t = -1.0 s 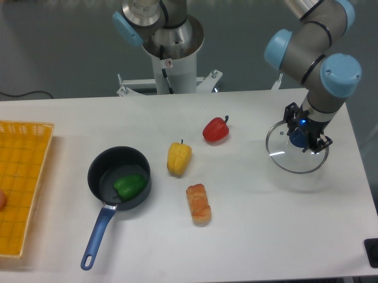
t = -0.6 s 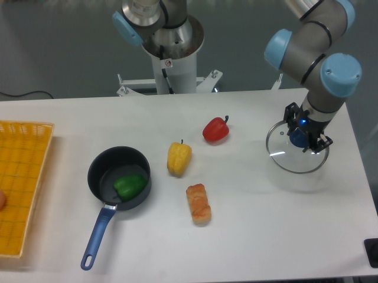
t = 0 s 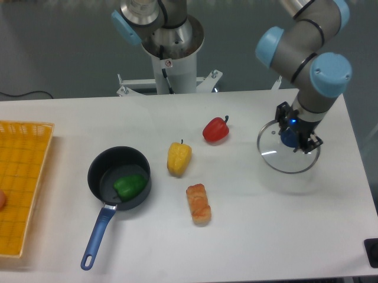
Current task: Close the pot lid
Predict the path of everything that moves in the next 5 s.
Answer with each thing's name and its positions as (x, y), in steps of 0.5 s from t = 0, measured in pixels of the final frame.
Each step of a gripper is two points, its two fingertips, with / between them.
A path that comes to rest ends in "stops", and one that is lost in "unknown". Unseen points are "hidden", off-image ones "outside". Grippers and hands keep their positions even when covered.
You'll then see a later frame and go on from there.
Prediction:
glass lid with blue knob: (289, 146) (267, 152) (235, 162) (202, 165) (170, 168) (140, 173) (126, 172) (121, 171) stops
gripper: (295, 149)/(283, 135) (274, 153)/(262, 140) (242, 162)/(229, 149) (206, 169)/(193, 155) (171, 171)/(158, 158) (144, 176)/(132, 163) (127, 176)/(116, 162) (122, 172)/(111, 159) (121, 173)/(110, 160) stops

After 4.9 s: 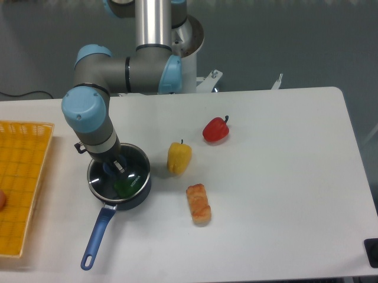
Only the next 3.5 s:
gripper: (121, 176)/(110, 162) (119, 176)/(108, 163) (120, 177)/(109, 163) (120, 176)/(109, 163) (120, 178)/(107, 162) (121, 180)/(104, 157) (120, 175)/(102, 152) (148, 173)/(127, 151)

